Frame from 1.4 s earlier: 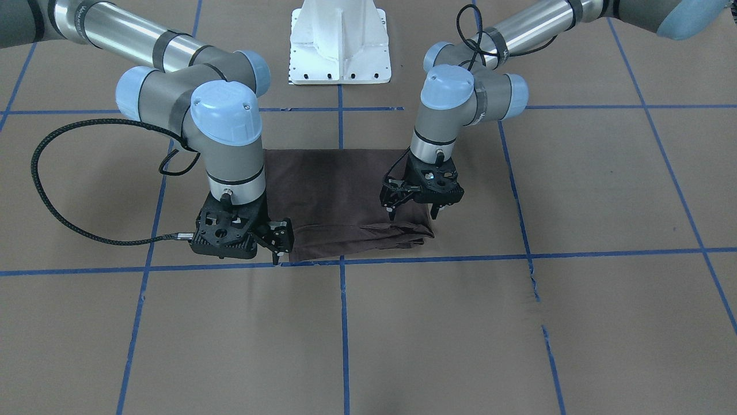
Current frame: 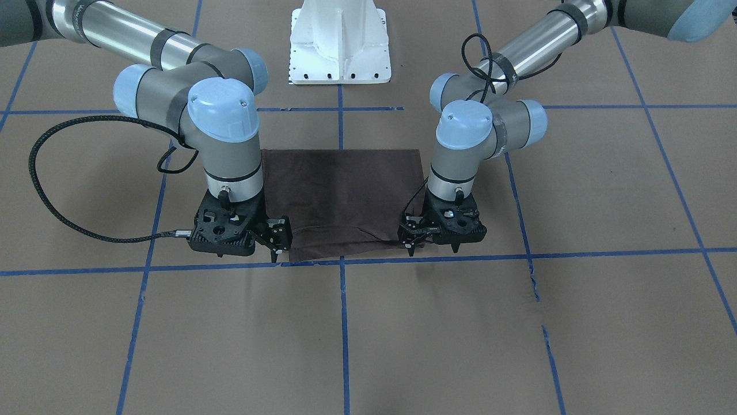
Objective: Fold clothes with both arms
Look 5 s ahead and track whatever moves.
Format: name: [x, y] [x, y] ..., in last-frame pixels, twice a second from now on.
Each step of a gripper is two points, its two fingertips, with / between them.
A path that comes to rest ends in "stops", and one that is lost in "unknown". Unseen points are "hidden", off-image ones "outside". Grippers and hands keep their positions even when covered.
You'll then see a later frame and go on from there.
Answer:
robot's left gripper: [453, 251]/[413, 254] [447, 241]/[408, 242] [464, 243]/[425, 243] [496, 257]/[454, 255] [511, 248]/[466, 241] [620, 198]/[567, 185] outside/[715, 136] outside outside outside outside
robot's right gripper: [273, 259]/[224, 254] [273, 259]/[224, 253] [273, 259]/[224, 253] [272, 258]/[224, 253] [251, 246]/[200, 242] [110, 198]/[46, 204] outside outside stops

